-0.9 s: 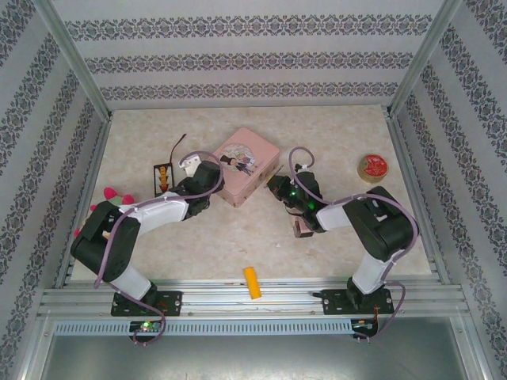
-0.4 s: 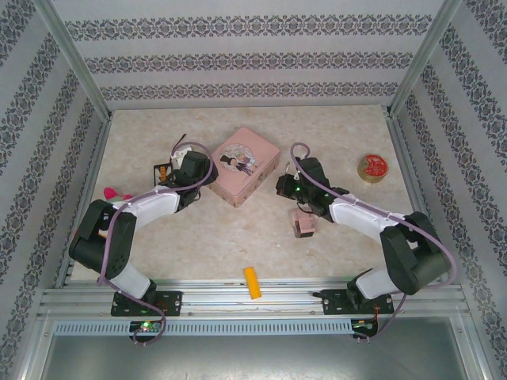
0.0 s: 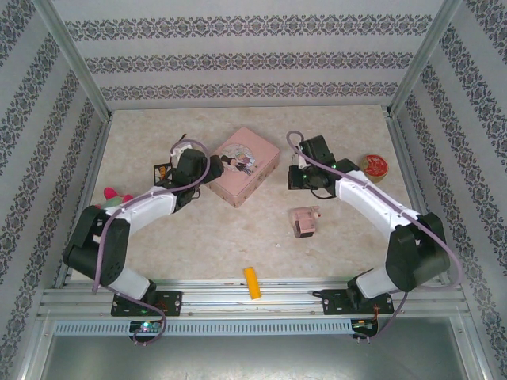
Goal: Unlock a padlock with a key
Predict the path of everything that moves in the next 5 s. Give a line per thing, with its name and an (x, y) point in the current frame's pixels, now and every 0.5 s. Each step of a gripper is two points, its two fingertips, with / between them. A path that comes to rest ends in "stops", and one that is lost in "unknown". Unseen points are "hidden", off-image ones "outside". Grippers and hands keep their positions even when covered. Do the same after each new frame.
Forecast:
brass padlock with key: (294, 166) hidden (299, 184) stops
robot's left gripper: (193, 171)/(216, 161) (187, 176)/(210, 165) (183, 181)/(206, 169) (183, 182)/(205, 170) (183, 182)/(205, 170) (186, 182)/(207, 169) (203, 187)/(224, 175) (213, 181)/(228, 172) (210, 171)/(225, 164) (211, 165)/(226, 159) (212, 162)/(228, 155)
robot's right gripper: (290, 179)/(290, 179) (294, 194)/(295, 194) (297, 193)/(299, 193) (298, 189)/(306, 187) (297, 188)/(306, 185) (284, 166)/(302, 163) (266, 142)/(283, 140) (261, 148)/(273, 147) (266, 167)/(279, 167) (265, 175)/(279, 176) (264, 175)/(279, 177)

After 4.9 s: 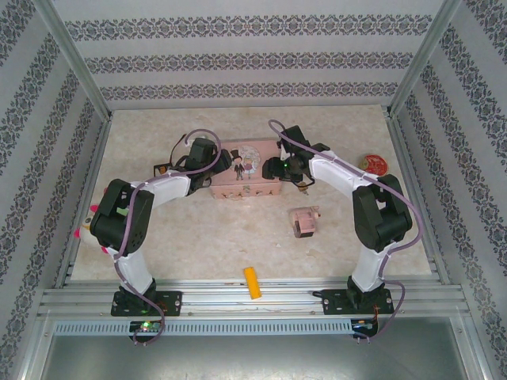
robot's left gripper: (212, 162)/(228, 155) (208, 157)/(230, 147) (170, 155)/(196, 147) (132, 188)/(162, 178) (126, 193)/(156, 185) (142, 186)/(170, 182) (146, 179)/(172, 178) (153, 173)/(179, 175) stops
robot's right gripper: (264, 175)/(279, 177) (266, 171)/(283, 174) (307, 162)/(331, 167) (333, 174)/(363, 179) (335, 181)/(365, 182) (345, 178)/(374, 182) (344, 175)/(373, 179) (340, 171)/(369, 172) (335, 178)/(363, 177) (327, 182)/(353, 181) (324, 173)/(349, 170)

